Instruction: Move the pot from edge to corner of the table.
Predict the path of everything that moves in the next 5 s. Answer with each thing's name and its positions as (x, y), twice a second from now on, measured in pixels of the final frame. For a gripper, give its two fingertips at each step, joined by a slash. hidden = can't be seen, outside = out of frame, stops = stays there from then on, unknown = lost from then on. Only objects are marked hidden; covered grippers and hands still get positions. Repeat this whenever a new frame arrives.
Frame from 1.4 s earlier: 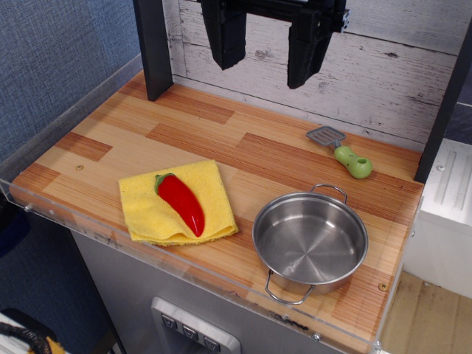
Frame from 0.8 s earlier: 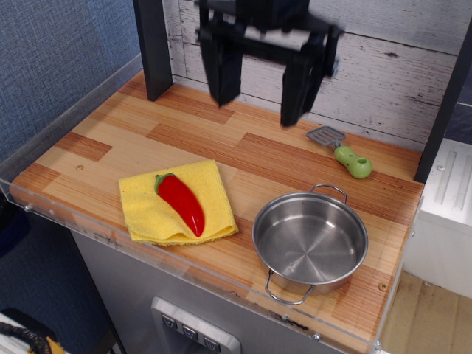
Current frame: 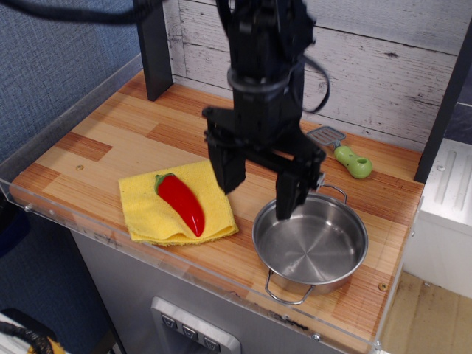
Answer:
steel pot: (310, 243) (310, 243) (310, 243) (321, 247) (329, 254) (337, 209) (336, 105) (287, 40) (223, 52) (203, 66) (202, 87)
black robot gripper: (230, 191)/(285, 218) (242, 211)/(293, 237) (247, 231)/(296, 257) (261, 239)/(279, 248) (269, 243)/(280, 249) (272, 195)/(284, 201) (265, 100)/(278, 105) (222, 41)/(234, 45) (170, 55)/(181, 58) (152, 70)/(162, 73) (154, 92)/(163, 94)

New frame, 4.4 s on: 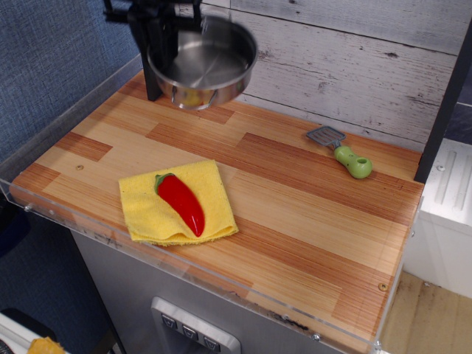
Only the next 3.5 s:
steel pot: (203, 62) (202, 82) (202, 103) (201, 123) (197, 130) stops
black robot gripper: (151, 66)/(162, 69) (153, 87)/(163, 90) (155, 109)/(165, 111) (157, 131)/(166, 133) (149, 136)/(174, 139) (143, 122)/(186, 125) (142, 74)/(191, 78) (146, 40)/(198, 46)

